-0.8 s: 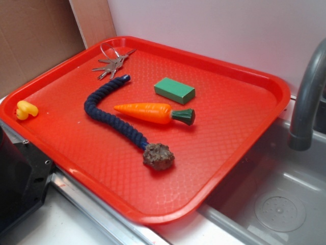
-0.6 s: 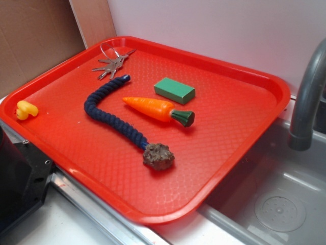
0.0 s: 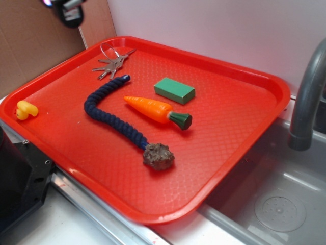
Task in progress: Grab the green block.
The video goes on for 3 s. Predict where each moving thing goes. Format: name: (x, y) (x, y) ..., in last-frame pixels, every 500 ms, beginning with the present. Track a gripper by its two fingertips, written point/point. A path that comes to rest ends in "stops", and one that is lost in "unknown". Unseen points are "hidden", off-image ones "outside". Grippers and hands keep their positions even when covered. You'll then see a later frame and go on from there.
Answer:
green block: (175, 90) (175, 90) (175, 90) (175, 91) (179, 93) (176, 88) (136, 64)
orange toy carrot: (157, 111) (158, 111) (156, 113) (153, 115) (153, 116) (153, 117) (154, 120)
robot's right gripper: (61, 9)/(79, 22) (134, 26)/(137, 48) (167, 62)/(161, 85) (167, 83)/(158, 106) (180, 84)/(169, 107) (195, 88)/(184, 107) (159, 81)/(153, 95)

